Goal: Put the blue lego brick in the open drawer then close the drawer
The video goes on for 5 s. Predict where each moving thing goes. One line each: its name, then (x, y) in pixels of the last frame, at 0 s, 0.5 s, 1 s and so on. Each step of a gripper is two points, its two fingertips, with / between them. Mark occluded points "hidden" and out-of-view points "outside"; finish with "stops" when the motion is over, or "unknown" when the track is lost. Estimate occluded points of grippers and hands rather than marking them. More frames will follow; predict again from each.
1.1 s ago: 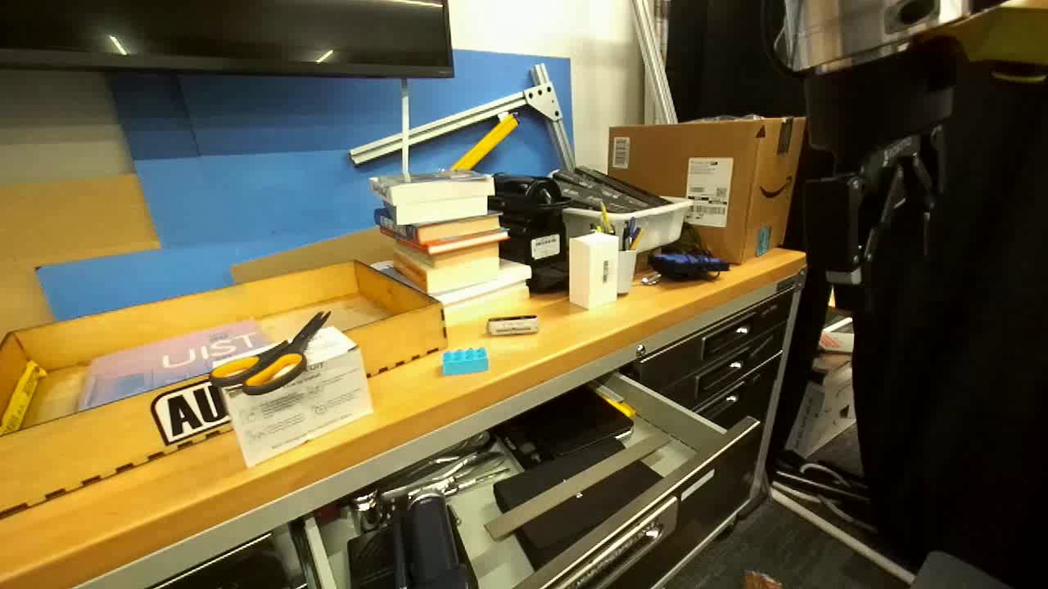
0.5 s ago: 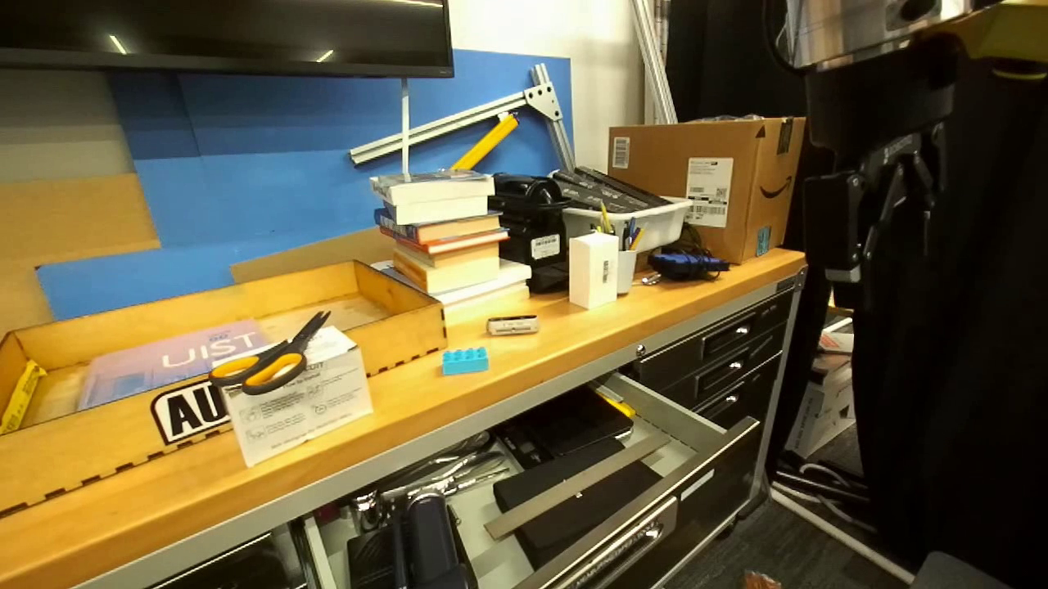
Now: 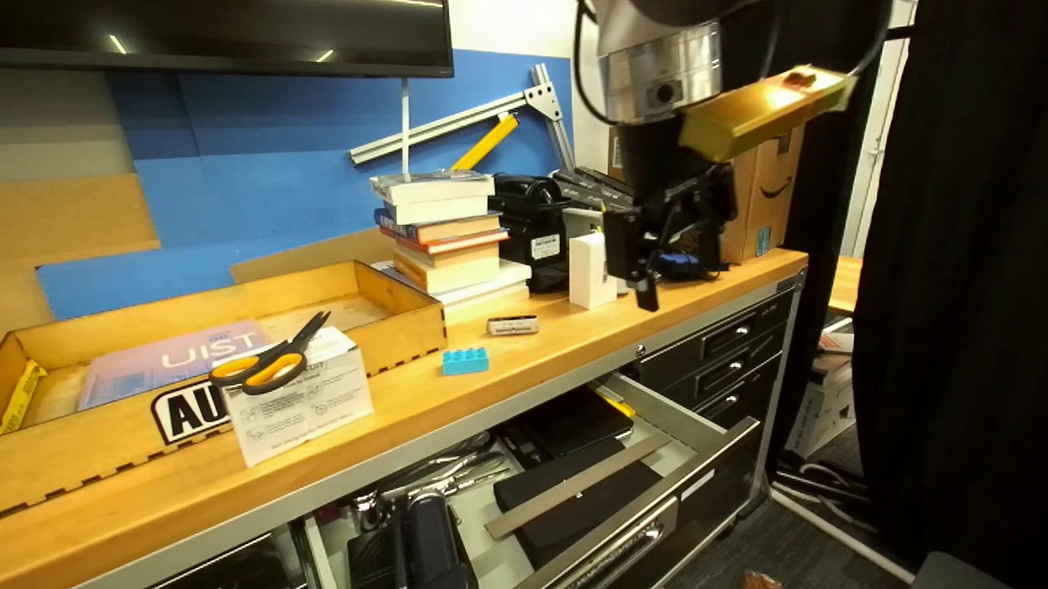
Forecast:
blue lego brick: (465, 362) (465, 362) (465, 362) (464, 359) (473, 360) (528, 385) (590, 438) (608, 471) (608, 471) (608, 471) (564, 436)
black tool drawer: (544, 501) (544, 501) (544, 501) (544, 501) (544, 501) (544, 501) (544, 501) (544, 501) (544, 501) (544, 501) (500, 464)
gripper: (710, 268)/(654, 305) (560, 307)/(501, 337) (504, 339)/(442, 359) (498, 351)/(439, 368) (491, 354)/(447, 366) (548, 368)/(503, 384) (621, 432)/(575, 451) (661, 431)/(602, 463) (768, 435)/(716, 471) (762, 463)/(709, 501) (693, 435)/(635, 461)

